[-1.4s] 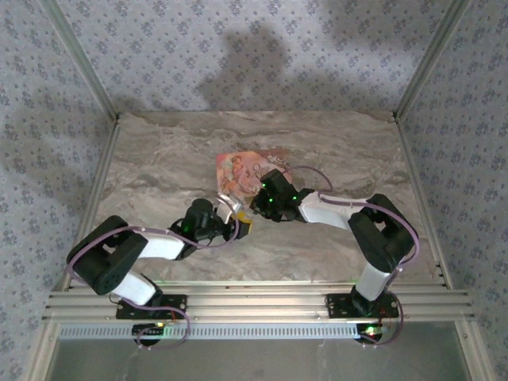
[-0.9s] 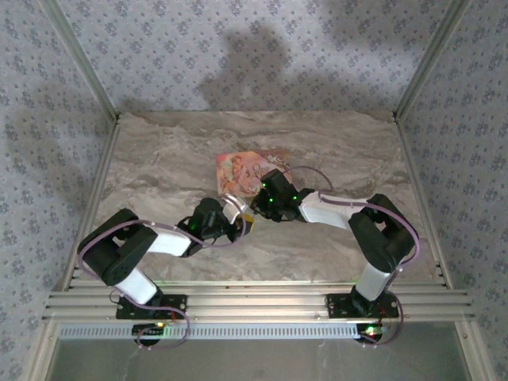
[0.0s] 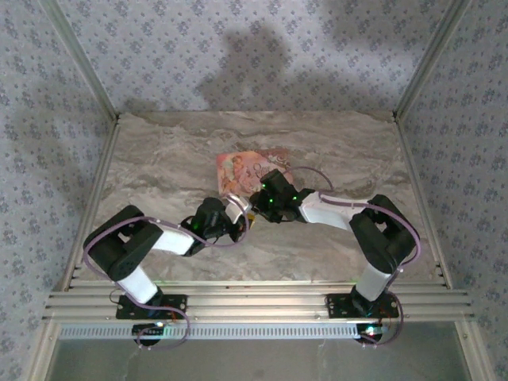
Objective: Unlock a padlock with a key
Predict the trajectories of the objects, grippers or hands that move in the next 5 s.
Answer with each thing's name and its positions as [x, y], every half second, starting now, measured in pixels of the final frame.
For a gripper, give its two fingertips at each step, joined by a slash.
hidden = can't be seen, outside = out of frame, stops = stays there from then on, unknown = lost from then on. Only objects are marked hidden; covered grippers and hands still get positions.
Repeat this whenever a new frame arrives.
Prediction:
pink printed paper bag: [252, 175] [253, 174] [255, 174] [260, 174] [260, 173] [265, 171] [255, 168] stops
robot's left gripper: [254, 217]/[254, 217] [254, 217]/[255, 217] [255, 218]/[255, 219] [244, 203]/[255, 214] [220, 206]/[234, 216] [208, 213]/[223, 222] [206, 218]/[221, 228] [208, 215]/[223, 225] [208, 215]/[223, 225] [202, 209]/[225, 221] [171, 206]/[200, 205]
robot's right gripper: [249, 206]/[257, 212] [254, 211]/[260, 215] [256, 213]/[257, 214] [266, 214]/[267, 215] [269, 208]/[269, 209] [275, 197]/[276, 197] [267, 190]/[267, 190] [274, 193]/[274, 193] [273, 186]/[273, 186] [279, 189]/[279, 189] [235, 241]/[235, 241]

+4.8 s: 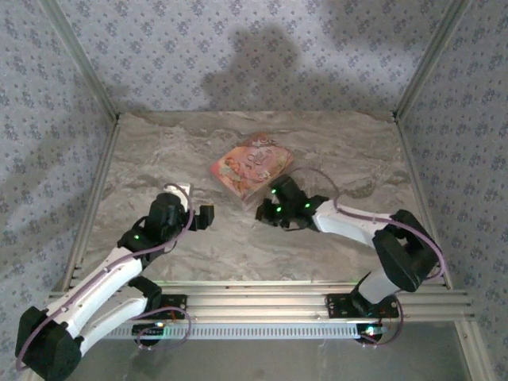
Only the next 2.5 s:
small blue padlock with keys: [256, 220] [236, 240] stops
robot's left gripper: [181, 202]/[208, 205] [166, 215]/[195, 212] [162, 211]/[190, 207] [150, 190]/[179, 187] [145, 191]/[173, 189] [143, 183]/[170, 181]
robot's right gripper: [256, 217]/[256, 217] [227, 244]/[231, 244] [266, 215]/[291, 218] [347, 202]/[376, 209] [349, 186]/[377, 192] [342, 179]/[370, 181]

